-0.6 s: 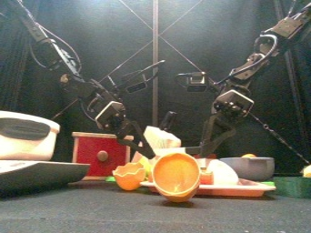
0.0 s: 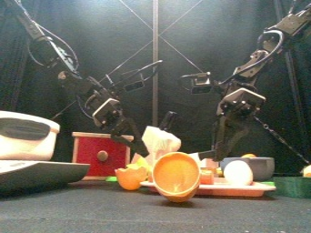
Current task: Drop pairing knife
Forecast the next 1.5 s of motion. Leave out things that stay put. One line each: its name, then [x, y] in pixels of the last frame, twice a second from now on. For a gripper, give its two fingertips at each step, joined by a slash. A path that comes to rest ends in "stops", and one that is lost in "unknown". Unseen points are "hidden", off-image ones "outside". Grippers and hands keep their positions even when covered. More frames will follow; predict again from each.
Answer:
paring knife with black handle: [191, 157] [213, 133] [270, 144] [284, 160]
white toy egg half: [238, 174] [244, 174] [238, 174] [243, 174]
left gripper: [146, 156]/[149, 154] [148, 119]/[151, 114] [121, 92]/[123, 88] [111, 82]/[113, 77]
right gripper: [218, 161]/[215, 158] [241, 136]/[238, 132] [305, 138]/[299, 135] [309, 157]/[309, 154]

